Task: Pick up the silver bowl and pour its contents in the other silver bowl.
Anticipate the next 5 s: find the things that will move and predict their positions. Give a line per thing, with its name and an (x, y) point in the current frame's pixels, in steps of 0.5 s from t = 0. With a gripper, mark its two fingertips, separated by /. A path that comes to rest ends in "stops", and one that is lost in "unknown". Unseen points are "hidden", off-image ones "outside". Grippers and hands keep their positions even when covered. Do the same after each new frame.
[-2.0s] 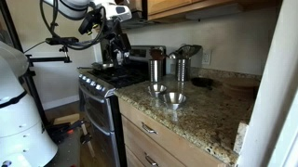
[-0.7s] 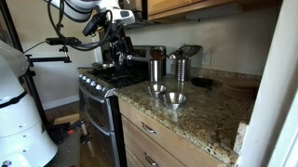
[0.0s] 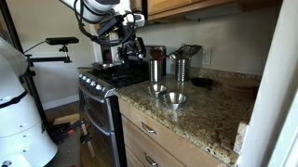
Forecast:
gripper: (141, 64)/(129, 68) (146, 64)/(133, 69) (149, 67)/(136, 71) (153, 70)/(140, 74) (155, 74)/(142, 77) (157, 78)/(145, 80) (156, 82)/(145, 84) (155, 84)/(144, 86) (154, 85)/(143, 87) (154, 88)/(143, 89) (152, 90)/(146, 90)

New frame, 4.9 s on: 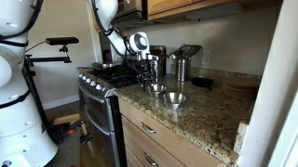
silver bowl: (157, 90) (158, 90) (160, 89) (163, 84) (166, 79) (167, 79) (168, 80) (168, 79) (167, 79) (168, 80) (170, 80)
gripper: (152, 89)/(145, 90) (150, 90)/(149, 90) (152, 88)/(151, 88) (156, 83)/(155, 83) (160, 77)/(159, 77) (159, 77)/(158, 77) (161, 77)/(160, 77) (160, 77)/(159, 76) (159, 76)/(158, 76) (161, 77)/(160, 77) (163, 79)/(162, 78)

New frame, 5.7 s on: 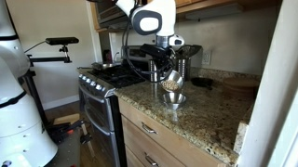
gripper: (164, 77)/(163, 76) (166, 75)/(165, 74) (167, 74)/(166, 73) (166, 75)/(165, 74) (164, 74)/(163, 74) (164, 73)/(163, 73) (163, 73)/(162, 73) (162, 73)/(161, 72) (163, 73)/(162, 72) (165, 72)/(164, 71) (165, 70)/(164, 69)

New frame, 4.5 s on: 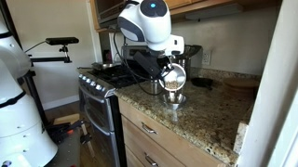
silver bowl: (173, 77) (174, 76) (173, 75) (173, 75) (173, 73) (172, 75) (172, 76) (173, 78) (172, 82) (172, 86) (172, 86)
tan cereal pieces: (172, 85) (173, 85) (172, 87) (173, 100) (173, 103) stops
gripper: (164, 72)/(164, 71) (165, 70)/(164, 70) (165, 70)/(164, 69) (164, 69)/(163, 69) (165, 68)/(164, 67) (164, 69)/(163, 68) (164, 70)/(163, 69) (165, 73)/(164, 72) (164, 80)/(163, 79) (163, 83)/(162, 82) (164, 83)/(163, 83)

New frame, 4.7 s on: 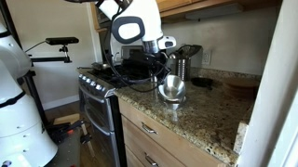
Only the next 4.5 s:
silver bowl: (172, 88) (171, 83) (164, 80) (155, 76) (151, 79) (148, 82) (148, 84) (149, 87) (150, 89) (150, 89)
gripper: (163, 84)/(162, 83) (163, 82)/(162, 81) (156, 77)/(155, 77) (147, 75)/(146, 75) (141, 77)/(139, 77) (141, 80)/(140, 81) (142, 82)/(141, 82) (141, 85)/(140, 86) (143, 87)/(140, 87) (146, 85)/(137, 86)

